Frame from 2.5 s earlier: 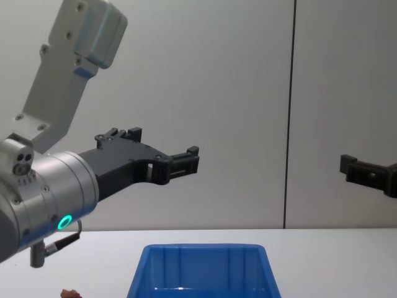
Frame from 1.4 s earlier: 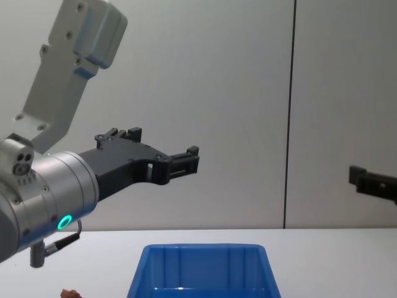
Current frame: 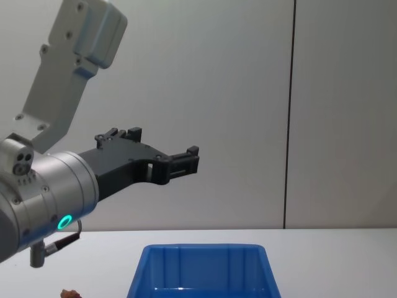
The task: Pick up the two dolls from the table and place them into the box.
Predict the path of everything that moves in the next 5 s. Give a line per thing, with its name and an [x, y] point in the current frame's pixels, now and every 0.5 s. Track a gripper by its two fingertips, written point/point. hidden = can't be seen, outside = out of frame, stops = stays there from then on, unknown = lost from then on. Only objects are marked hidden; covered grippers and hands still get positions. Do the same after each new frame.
blue toy figure: hidden hidden hidden hidden [378, 288] [346, 237] [298, 227] hidden hidden hidden hidden
right gripper: outside outside outside outside outside [347, 247]/[367, 238] [272, 245]/[295, 232] [230, 254]/[266, 232] [247, 254]/[294, 228] [300, 280]/[347, 258] [332, 297]/[377, 294]

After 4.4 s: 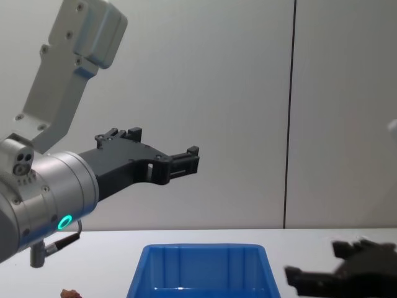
pink toy pig: hidden hidden hidden hidden hidden [332, 294] [295, 240] hidden hidden hidden hidden
right gripper: [292, 276]/[339, 250] [332, 297]/[377, 294] outside outside outside [332, 297]/[359, 297] [293, 253]/[319, 243] [254, 252]/[289, 233] [218, 264]/[264, 237] [259, 248]/[307, 227] [300, 233]/[349, 216]

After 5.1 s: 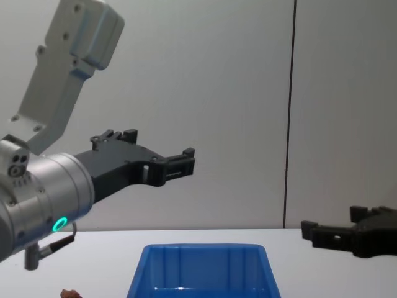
brown toy lion: [67, 297] [67, 297] [67, 297] [67, 297] [67, 297] [72, 297] [81, 297] [92, 284] [105, 249] [150, 222] [230, 297]
left gripper: [131, 135]/[189, 153] [86, 160]/[148, 177] [43, 229]/[111, 241] [34, 280]/[102, 292] outside outside outside outside [88, 248]/[112, 256] [118, 204]/[145, 214] [157, 160]/[201, 175]
right gripper: [308, 230]/[357, 214] [318, 226]/[367, 212] [321, 224]/[370, 210] stops

